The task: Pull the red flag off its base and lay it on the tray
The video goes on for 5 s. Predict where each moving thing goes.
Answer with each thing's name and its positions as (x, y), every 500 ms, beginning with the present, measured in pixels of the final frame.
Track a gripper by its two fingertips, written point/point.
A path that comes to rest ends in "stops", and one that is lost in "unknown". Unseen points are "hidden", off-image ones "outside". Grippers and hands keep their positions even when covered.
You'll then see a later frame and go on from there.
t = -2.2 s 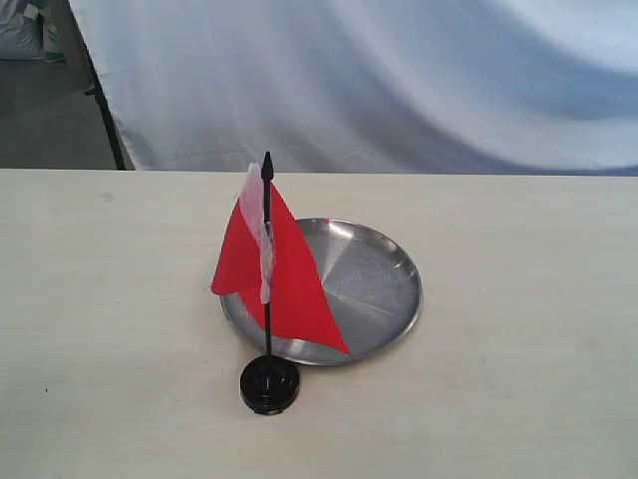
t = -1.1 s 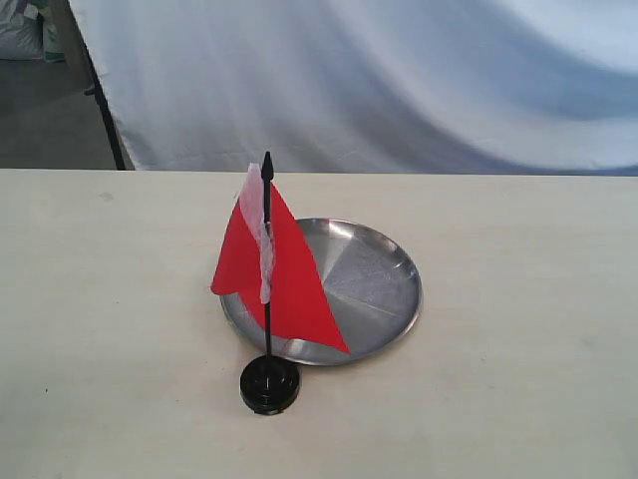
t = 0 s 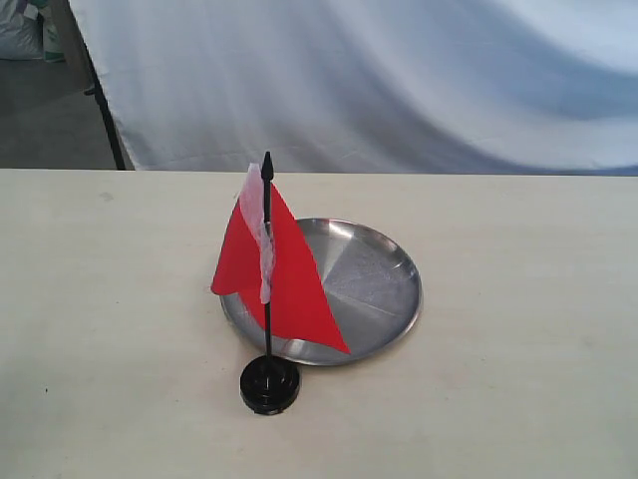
robot's left gripper: outside outside outside outside (58, 183)/(58, 183) (102, 234)/(102, 234) (168, 279)/(168, 279) (191, 344)/(191, 344) (205, 389)/(205, 389) (222, 369)/(233, 376) (218, 365)/(255, 387)

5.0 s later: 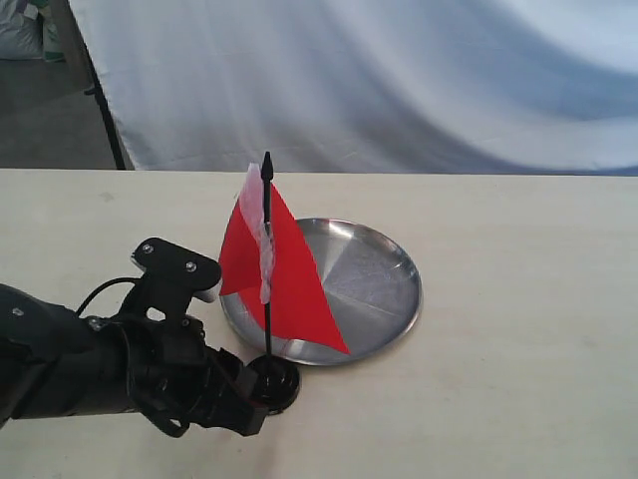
red flag on black pole: (276, 271) (276, 271) (276, 271) (276, 271) (280, 271) (279, 266) (270, 261) (269, 260) (269, 254) (270, 239) (300, 261)
robot's left gripper: (218, 365)/(255, 387) (225, 348)/(275, 377) (232, 360)/(280, 388) (247, 344)/(295, 370) (251, 331)/(299, 354) (274, 336)/(278, 338) (272, 333)/(276, 335) (270, 331)/(274, 333) (268, 329)/(272, 331) (282, 311)/(286, 313) (300, 265)/(304, 268)

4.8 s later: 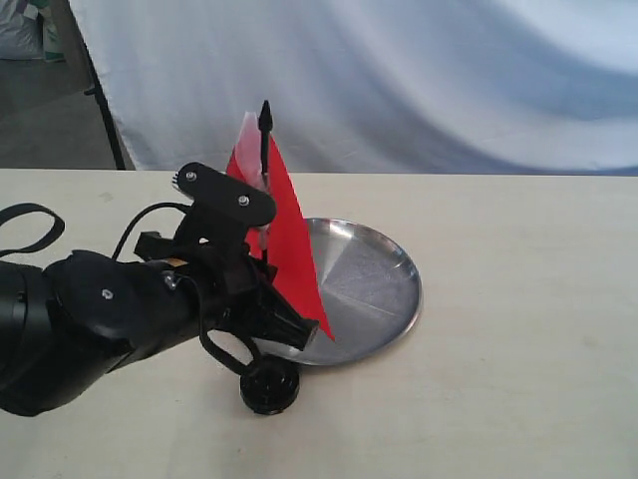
red flag on black pole: (269, 230) (346, 309) (360, 321) (359, 317) (359, 314) (363, 329) stops
robot's left gripper: (274, 274)/(278, 277) (321, 286)/(323, 290) (311, 268)/(311, 273) (276, 265)/(277, 268) (283, 270)/(285, 274) (284, 265)/(298, 299) (252, 235)/(270, 267) (208, 174)/(208, 174) (143, 186)/(143, 186) (183, 247)/(183, 247) (112, 278)/(112, 278)

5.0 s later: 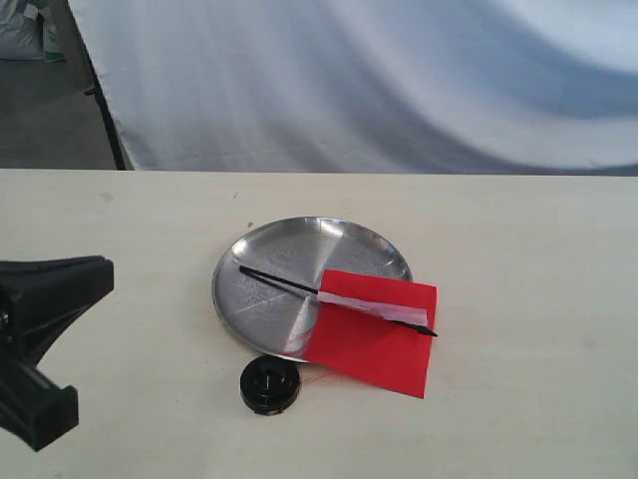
robot's left gripper: (112, 278)/(112, 278) (79, 340)/(79, 340) (72, 392)/(72, 392) (75, 387)/(75, 387) (53, 377)/(53, 377) (2, 429)/(2, 429) outside outside outside outside outside

